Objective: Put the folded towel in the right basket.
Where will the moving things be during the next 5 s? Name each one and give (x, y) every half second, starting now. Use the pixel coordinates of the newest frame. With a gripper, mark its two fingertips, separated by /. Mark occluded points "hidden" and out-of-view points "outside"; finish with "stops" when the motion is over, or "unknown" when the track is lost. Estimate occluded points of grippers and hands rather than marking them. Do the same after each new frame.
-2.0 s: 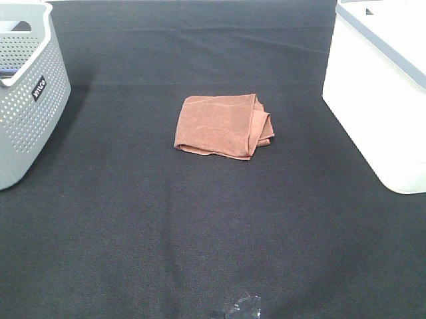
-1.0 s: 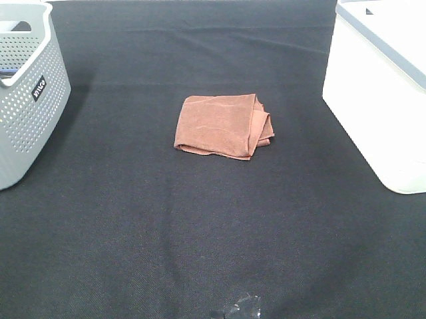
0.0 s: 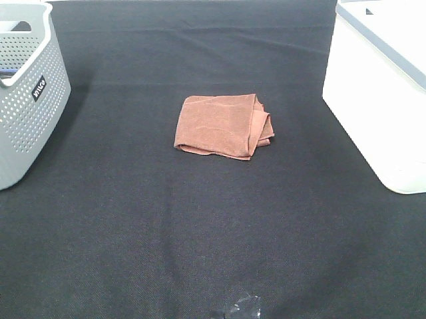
black robot gripper: outside outside outside outside outside outside outside outside (263, 26)/(317, 47) (241, 77)/(285, 94) (243, 95)/(283, 110)

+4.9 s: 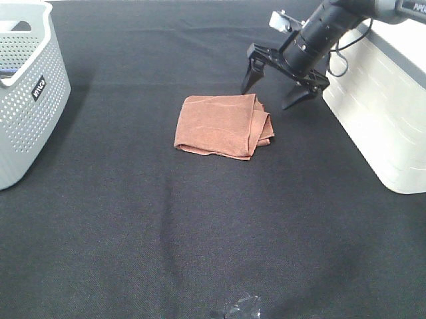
folded brown towel: (223, 126) (223, 126) (221, 127) (204, 129) (197, 98) (256, 58) (373, 41) hidden hidden hidden hidden
black robot gripper: (243, 92)/(283, 108) (242, 109)/(280, 122) (223, 117)/(265, 126) (198, 124)/(225, 128) (193, 94)/(205, 95) (196, 58)/(207, 60) outside (397, 39)/(425, 43) (406, 21)/(425, 25) outside outside

